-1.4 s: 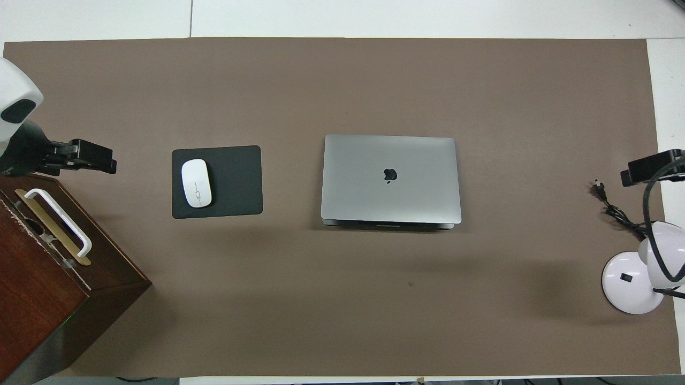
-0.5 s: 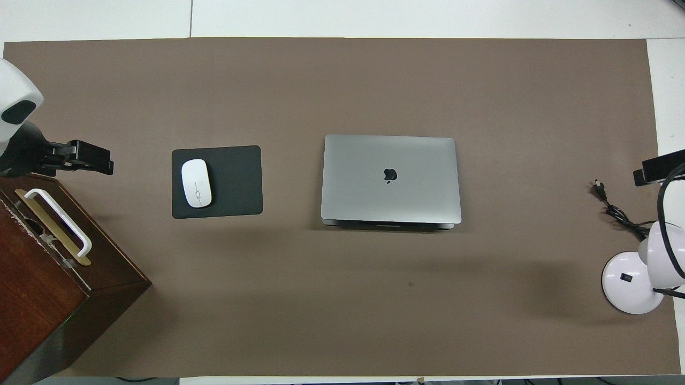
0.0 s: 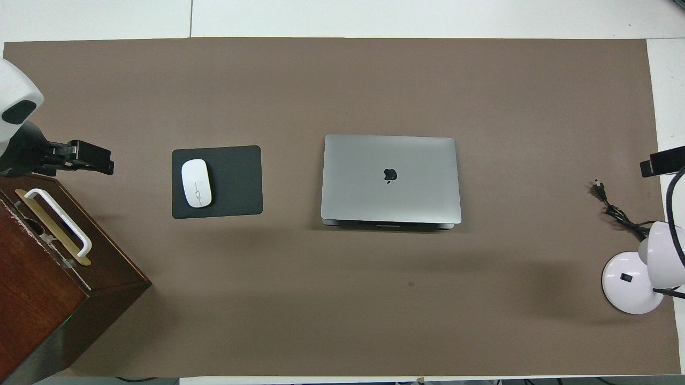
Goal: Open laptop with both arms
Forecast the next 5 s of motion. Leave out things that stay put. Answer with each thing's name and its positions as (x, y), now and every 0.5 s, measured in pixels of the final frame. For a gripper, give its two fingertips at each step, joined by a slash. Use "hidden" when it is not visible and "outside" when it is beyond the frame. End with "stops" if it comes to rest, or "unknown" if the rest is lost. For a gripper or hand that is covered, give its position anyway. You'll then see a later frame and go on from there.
robot's left gripper: (108, 167)/(54, 170) (107, 170)/(79, 171) (108, 173)/(107, 173) (157, 186)/(157, 186) (182, 185)/(182, 186) (212, 190)/(212, 190) (241, 196)/(241, 196) (266, 196)/(266, 197) (288, 210)/(288, 211) (301, 221)/(301, 222) (317, 224)/(317, 224)
robot's right gripper: outside/(648, 169) outside/(646, 158) (640, 102)/(583, 107) (576, 90)/(532, 80) (500, 101)/(471, 75) (460, 149)/(437, 122) (434, 201)/(417, 169) (414, 236)/(398, 205) (410, 251)/(393, 221) (411, 254)/(394, 224) (416, 251)/(397, 224)

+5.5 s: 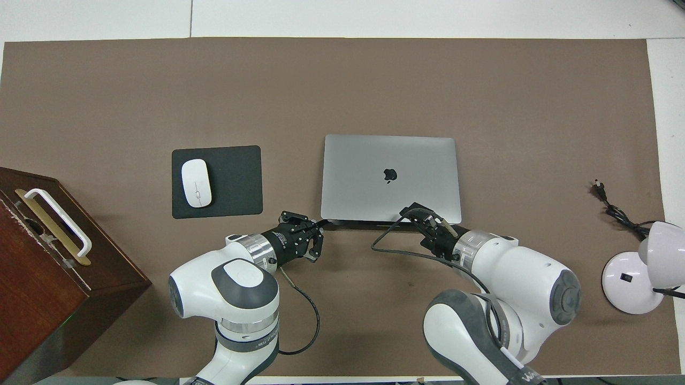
silver laptop: (391, 182) (391, 182) (391, 182) (391, 182) (391, 182) (391, 182) (392, 182) (392, 181) (392, 179) (393, 172) (393, 165)
robot's right gripper: (422, 239)/(403, 211) (427, 228)/(408, 201) (427, 222)/(408, 194) (427, 219)/(408, 192) (426, 219)/(408, 191) (423, 210)/(405, 181) (415, 188)/(399, 157) (409, 171)/(395, 138) (407, 146)/(395, 110) (402, 124)/(392, 85) (393, 115)/(383, 76)

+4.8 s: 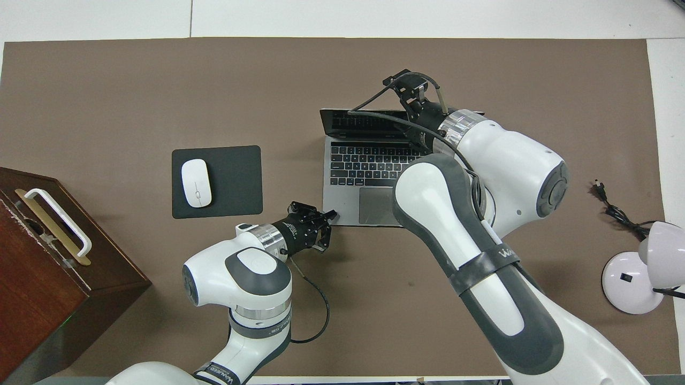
silver laptop: (393, 168) (393, 160) stops
robot's left gripper: (333, 212)/(333, 212) (333, 212)/(333, 212) (333, 212)/(333, 212) (333, 212)/(333, 212) (331, 209)/(332, 209) (319, 177)/(319, 177) (292, 149)/(293, 150) (266, 123)/(266, 123) (221, 104)/(220, 105) (174, 129)/(174, 129) (115, 185)/(115, 185)
robot's right gripper: (397, 120)/(387, 81) (391, 105)/(380, 66) (389, 97)/(379, 58) (386, 92)/(376, 51) (383, 142)/(376, 101) (383, 207)/(379, 165) (469, 180)/(449, 140) (551, 188)/(509, 173) (615, 195)/(563, 192) (630, 193)/(577, 190) (639, 165)/(585, 162)

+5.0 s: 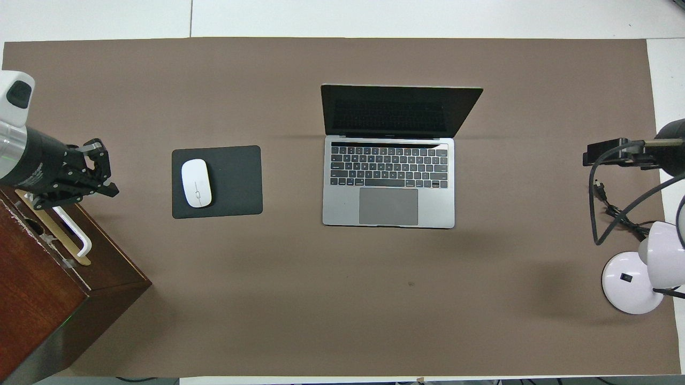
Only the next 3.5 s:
robot's left gripper: (113, 189)/(112, 189) (99, 207)/(94, 211) (108, 193)/(69, 222) (95, 181)/(45, 205) (94, 175)/(42, 192) (104, 183)/(50, 195) (108, 176)/(52, 185) (107, 168)/(52, 174)
robot's right gripper: (642, 162)/(587, 159) (667, 139)/(608, 136) (678, 141)/(618, 138) outside/(629, 138) outside/(626, 141) outside/(623, 154) outside/(631, 162) outside/(633, 163)

